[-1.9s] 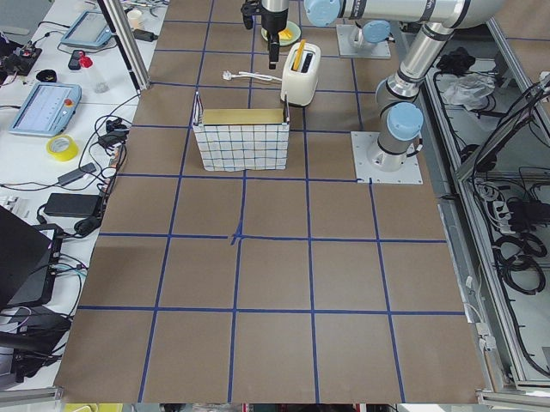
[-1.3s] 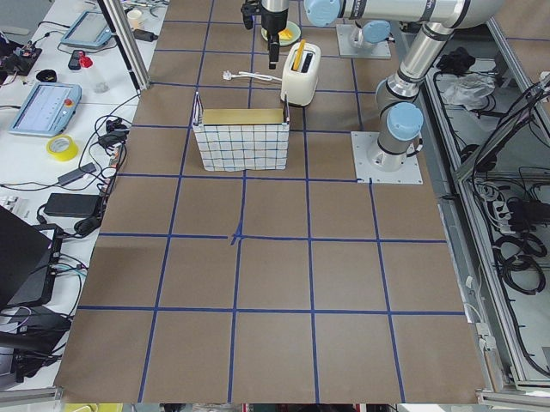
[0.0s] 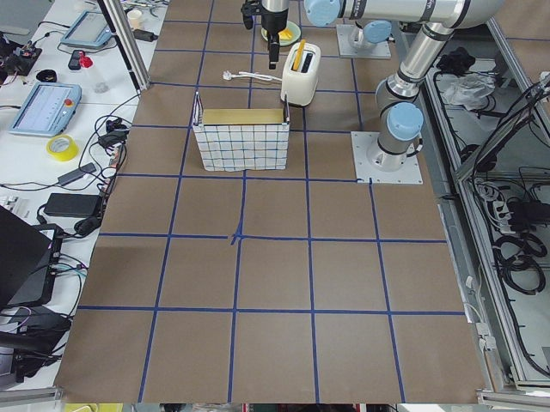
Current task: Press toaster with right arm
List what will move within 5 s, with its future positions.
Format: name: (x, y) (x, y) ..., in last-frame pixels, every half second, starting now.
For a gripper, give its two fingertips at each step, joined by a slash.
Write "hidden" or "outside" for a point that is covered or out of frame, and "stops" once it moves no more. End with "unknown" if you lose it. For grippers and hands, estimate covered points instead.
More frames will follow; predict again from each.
robot's right gripper: outside (299, 6)/(299, 6) (304, 18)/(304, 18) (307, 26)/(307, 26) (307, 29)/(307, 29) (303, 35)/(303, 35) (306, 37)/(306, 37) (312, 37)/(312, 37) (315, 40)/(315, 40) (311, 42)/(311, 42) (311, 43)/(311, 43)

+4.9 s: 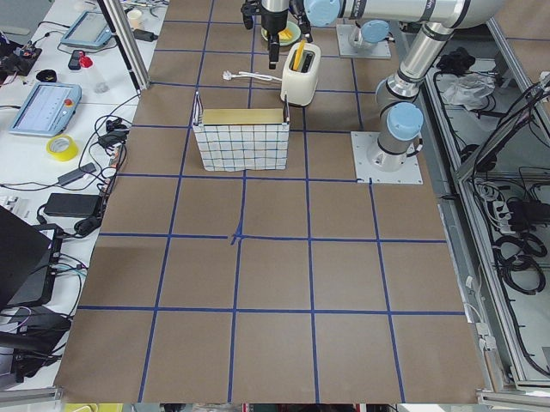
robot's right gripper: (311, 43)/(311, 43) (309, 45)/(309, 45) (307, 47)/(307, 47) (308, 49)/(308, 49) (308, 53)/(308, 53) (308, 56)/(308, 56) (305, 54)/(305, 54) (301, 46)/(301, 46) (291, 22)/(291, 22) outside outside

